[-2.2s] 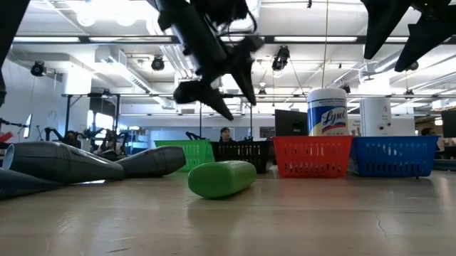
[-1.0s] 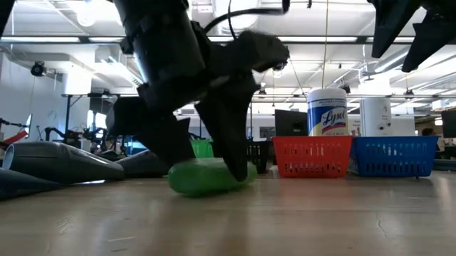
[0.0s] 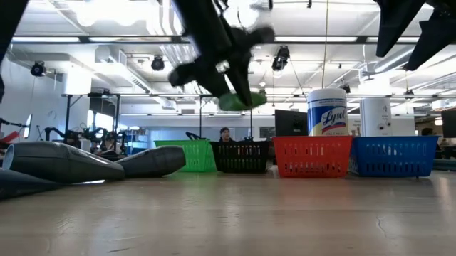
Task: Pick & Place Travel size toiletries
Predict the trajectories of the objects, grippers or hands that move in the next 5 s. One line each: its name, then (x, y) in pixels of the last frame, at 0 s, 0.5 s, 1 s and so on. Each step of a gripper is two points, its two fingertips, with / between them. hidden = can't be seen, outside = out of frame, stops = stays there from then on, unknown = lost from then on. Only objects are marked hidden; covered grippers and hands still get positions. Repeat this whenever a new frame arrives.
green travel bottle: (242, 101) (244, 132) (243, 152) (242, 162) stops
robot's left gripper: (239, 108)/(249, 104) (236, 117)/(254, 110) (203, 94)/(217, 83) (89, 122)/(92, 119) (83, 128)/(85, 122) (85, 132)/(89, 128) (68, 155)/(77, 152) (63, 180)/(70, 183) (71, 177)/(80, 179) (90, 182)/(102, 183) (78, 186)/(86, 187)
robot's right gripper: (382, 58)/(410, 70) (380, 59)/(414, 72) (381, 61)/(417, 73) (382, 61)/(414, 73) (380, 59)/(416, 73) (381, 66)/(418, 78) (380, 70)/(418, 84) stops

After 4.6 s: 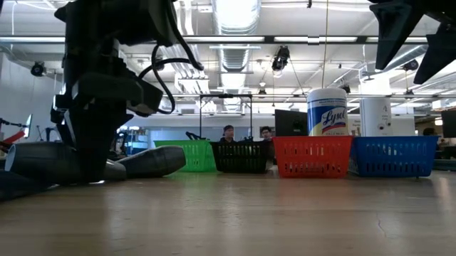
dark gray bottle: (64, 163) (63, 163) (84, 131) (160, 48) hidden hidden hidden hidden hidden hidden hidden
robot's left gripper: (89, 183)/(101, 184) (77, 186)/(84, 187) (98, 160)/(105, 152) (188, 71)/(201, 47) outside outside outside outside outside outside outside
robot's right gripper: (381, 71)/(417, 84) (381, 73)/(419, 85) (383, 74)/(418, 86) (356, 42)/(390, 74) outside/(320, 26) outside outside outside outside outside outside

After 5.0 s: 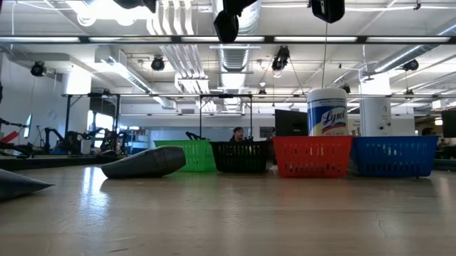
dark gray bottle: hidden (300, 11) (371, 70) (390, 119) (386, 137) (389, 140) stops
dark gray bottle: (145, 162) (145, 162) (145, 162) (145, 162) (145, 162) (145, 162) (145, 162) (154, 155) (194, 109) (252, 67) (276, 66)
robot's left gripper: outside outside (203, 35)/outside (167, 61)/(174, 32) (149, 87)/(155, 66) (148, 138)/(149, 126) (149, 181)/(151, 181) (163, 168)/(163, 165) (208, 111)/(210, 100) (262, 78)/(267, 69) (292, 78)/(299, 70)
robot's right gripper: outside outside/(291, 23) (353, 68)/(368, 82) (372, 124)/(396, 137) (371, 126)/(401, 140) (375, 105)/(409, 119) (375, 98)/(410, 112) (367, 80)/(395, 104) (326, 57)/(353, 95) (282, 34)/(307, 80) (283, 39)/(309, 84)

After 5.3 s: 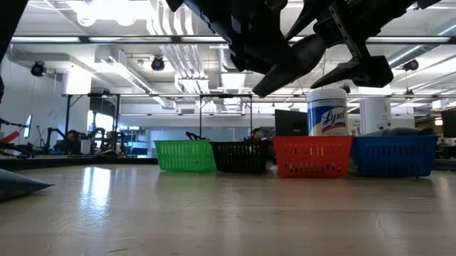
dark gray bottle: (291, 65) (292, 65) (292, 67) (291, 68) (293, 72) (297, 81) (351, 94) (394, 106) (398, 121) (394, 131) (393, 133)
robot's left gripper: (293, 75)/(300, 67) (295, 74)/(301, 66) (294, 75)/(300, 69) (292, 77)/(298, 72) (291, 79)/(296, 74) (278, 86)/(285, 81) (231, 87)/(231, 85) (188, 114)/(186, 114) (146, 123)/(145, 120) (133, 120)/(130, 112) (121, 121)/(115, 109)
robot's right gripper: (283, 46)/(310, 88) (280, 49)/(306, 89) (286, 56)/(301, 79) (285, 53)/(307, 85) (283, 60)/(300, 83) (289, 69)/(304, 90) (353, 75)/(370, 90) (386, 99)/(407, 107) (386, 114)/(408, 119) (378, 127)/(409, 133) (379, 128)/(417, 133)

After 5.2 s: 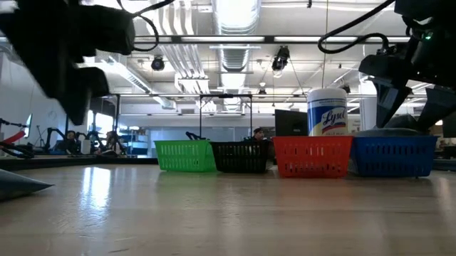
dark blue-gray squeeze tube: hidden hidden hidden hidden hidden (2, 149) (71, 126) (156, 123) (187, 143) (185, 159) (185, 161)
robot's left gripper: (84, 122)/(62, 95) (59, 122)/(19, 93) (14, 136)/outside (6, 162)/outside outside outside (91, 136)/(74, 136) (185, 109)/(190, 106) (194, 134)/(203, 129) (190, 89)/(192, 69) (91, 84)/(24, 78)
robot's right gripper: (380, 128)/(418, 132) (385, 110)/(419, 111) (381, 99)/(411, 101) (377, 87)/(401, 91) (378, 87)/(402, 92) (381, 86)/(405, 91) (377, 72)/(405, 82) stops

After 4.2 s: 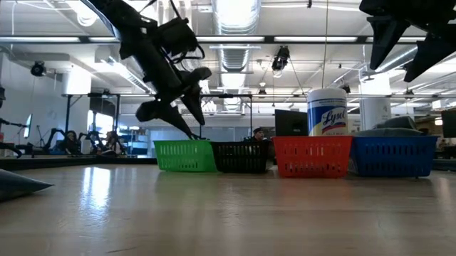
dark blue-gray squeeze tube: (14, 185) (14, 185) (14, 185) (14, 185) (11, 182) (54, 154) (170, 93) (188, 119) (195, 146) (189, 153) (188, 154)
robot's left gripper: (193, 129)/(205, 121) (154, 66)/(134, 42) (67, 121)/outside (41, 161)/outside (19, 199)/outside (59, 172)/(28, 178) (176, 95)/(182, 93) (194, 117)/(200, 114) (196, 134)/(205, 130) (201, 98)/(213, 87) (180, 16)/outside
robot's right gripper: (373, 70)/(406, 82) (375, 71)/(405, 81) (380, 72)/(410, 82) (382, 72)/(412, 83) (385, 73)/(414, 83) (386, 73)/(414, 83) (380, 72)/(411, 83) (375, 73)/(409, 84) (376, 77)/(412, 87) (382, 79)/(416, 88) (371, 33)/(386, 58)

